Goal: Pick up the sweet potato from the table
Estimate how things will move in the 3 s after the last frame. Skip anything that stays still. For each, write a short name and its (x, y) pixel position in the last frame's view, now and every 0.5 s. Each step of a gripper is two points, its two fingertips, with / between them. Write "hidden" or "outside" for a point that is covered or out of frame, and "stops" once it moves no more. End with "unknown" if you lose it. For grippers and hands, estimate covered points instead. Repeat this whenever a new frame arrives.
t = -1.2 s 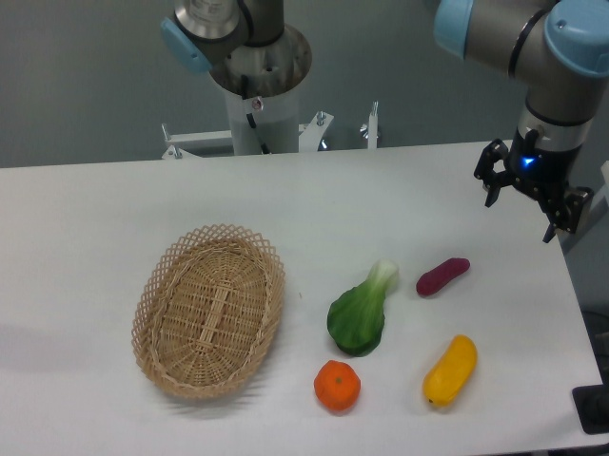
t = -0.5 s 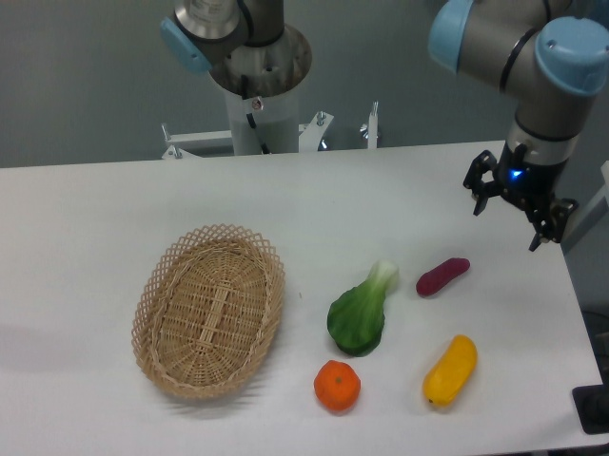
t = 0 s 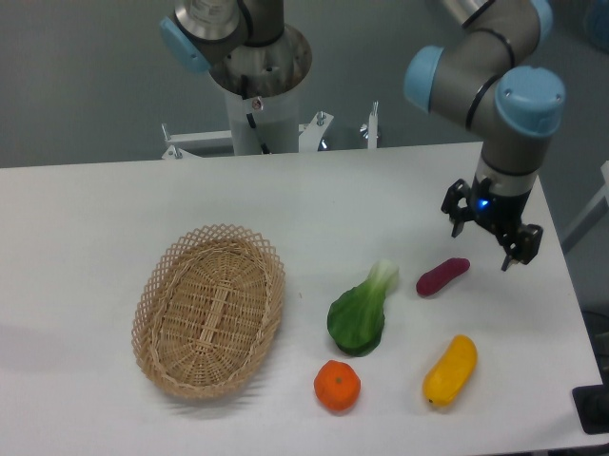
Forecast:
purple sweet potato: (442, 276) (442, 276) (442, 276) (442, 276) (442, 274) (434, 275) (430, 276)
gripper: (506, 264)/(459, 234) (475, 280)/(434, 251) (457, 275)/(420, 245) (455, 281)/(427, 258) (450, 274)/(442, 268) (464, 275)/(455, 269) (422, 281)/(410, 276)

